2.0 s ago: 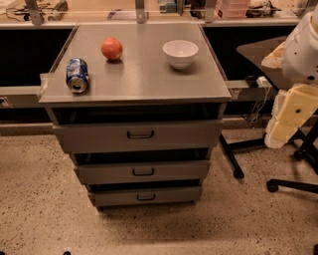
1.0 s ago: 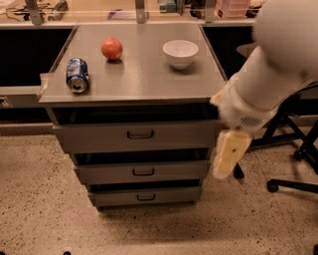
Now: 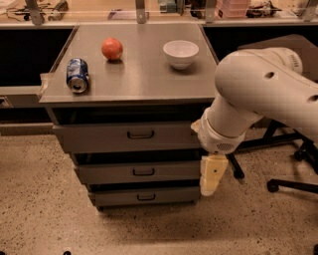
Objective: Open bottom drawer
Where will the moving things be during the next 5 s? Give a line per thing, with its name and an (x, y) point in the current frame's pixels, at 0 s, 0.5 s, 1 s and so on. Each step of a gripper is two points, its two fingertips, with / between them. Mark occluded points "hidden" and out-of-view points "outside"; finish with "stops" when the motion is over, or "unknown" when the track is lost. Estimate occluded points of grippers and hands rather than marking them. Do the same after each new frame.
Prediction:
white gripper with yellow fingers: (191, 126)/(206, 194) (185, 144)/(202, 201) (184, 144)/(202, 202) (175, 162)/(192, 216) (167, 179)/(182, 230) (167, 180)/(181, 231) (167, 184)/(178, 233) (167, 186)/(178, 233) (166, 188)/(177, 234) (167, 190)/(177, 233) (170, 190)/(179, 231)

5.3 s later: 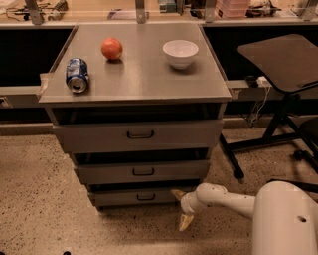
grey drawer with black handle: (145, 195) (145, 195) (145, 195) (145, 196) (145, 199) (145, 202) (146, 205) (146, 209) stops
white gripper with yellow fingers: (171, 191)/(181, 230) (174, 187)/(182, 224) (174, 183)/(182, 218) (173, 186)/(177, 212) (172, 192)/(175, 210) (172, 199)/(174, 211) (169, 206)/(173, 223) (167, 214)/(172, 235) (165, 216)/(175, 246) (164, 215)/(178, 253) (164, 215)/(178, 253)

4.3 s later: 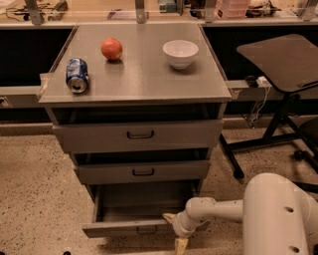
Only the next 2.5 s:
grey drawer with black handle: (146, 211) (146, 211) (146, 211) (146, 213) (146, 217) (146, 219)
white gripper with yellow fingers: (163, 215)/(178, 253) (164, 215)/(178, 253) (163, 216)/(174, 252) (163, 220)/(171, 250) (162, 228)/(170, 253) (167, 216)/(180, 253)

